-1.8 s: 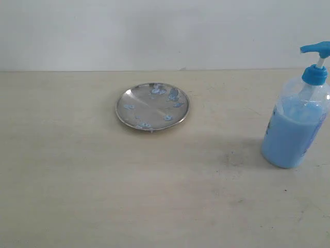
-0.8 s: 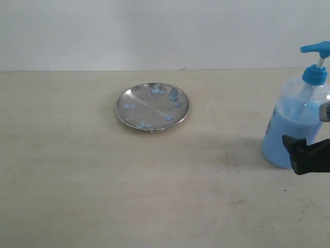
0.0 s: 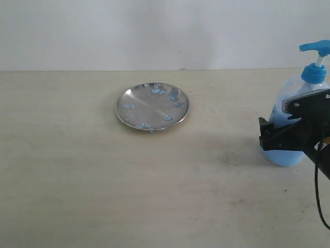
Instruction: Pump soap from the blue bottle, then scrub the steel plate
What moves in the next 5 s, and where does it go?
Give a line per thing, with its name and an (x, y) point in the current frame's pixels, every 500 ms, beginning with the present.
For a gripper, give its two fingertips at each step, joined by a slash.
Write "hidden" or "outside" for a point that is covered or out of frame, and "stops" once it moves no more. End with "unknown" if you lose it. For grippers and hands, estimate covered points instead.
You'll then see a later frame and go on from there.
blue soap pump bottle: (296, 114) (286, 103) (258, 89) (236, 78) (232, 76) (228, 74) (226, 73) (226, 73) (223, 73) (222, 71) (219, 71)
robot's left gripper: outside outside outside outside outside outside outside outside outside (25, 41)/(28, 41) (110, 4)/(111, 5)
robot's right gripper: (262, 120)/(311, 106) (260, 110)/(297, 100) (243, 93)/(275, 88) (212, 82)/(239, 71) (207, 79)/(233, 67) (207, 80)/(233, 67) (207, 80)/(233, 67) (207, 80)/(233, 67) (205, 81)/(230, 67) (204, 81)/(230, 67) (202, 78)/(227, 64)

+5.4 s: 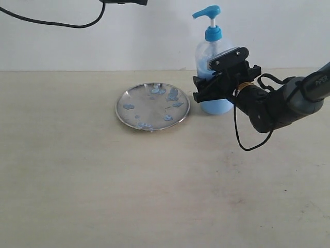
robot's left gripper: outside outside outside outside outside (207, 4)/(208, 5) outside (207, 1)/(209, 3) (204, 9)/(206, 10) (206, 15)/(207, 16) (205, 13)/(207, 14)

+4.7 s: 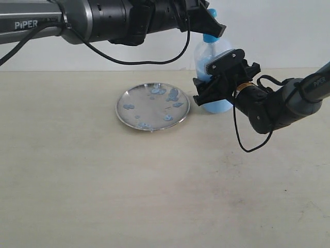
robot's left gripper: (206, 19)/(208, 20) (209, 10)/(211, 11) outside outside outside (222, 19)/(224, 21) outside outside outside outside outside
robot's right gripper: (196, 81)/(220, 66) (197, 78)/(223, 69) (197, 77)/(222, 72) (193, 88)/(227, 79) (217, 45)/(261, 31) (224, 36)/(270, 18) (260, 17)/(260, 17) outside outside (322, 190)/(323, 190) outside

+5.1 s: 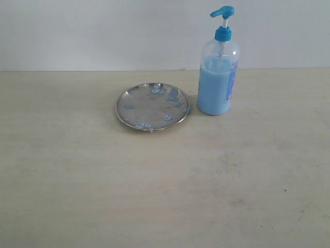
robot's left gripper: outside outside outside (122, 56)/(124, 57) (121, 208)/(123, 209) (112, 90)/(114, 90) (145, 97)/(146, 97) (162, 102)/(163, 102) (157, 95)/(158, 96) (141, 79)/(142, 80) (132, 78)/(133, 79)

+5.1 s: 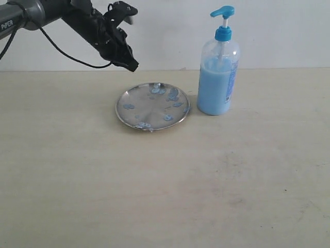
robot's left gripper: (138, 67)/(138, 68) (125, 71)/(126, 71) (65, 4)/(66, 4) outside outside outside outside stops

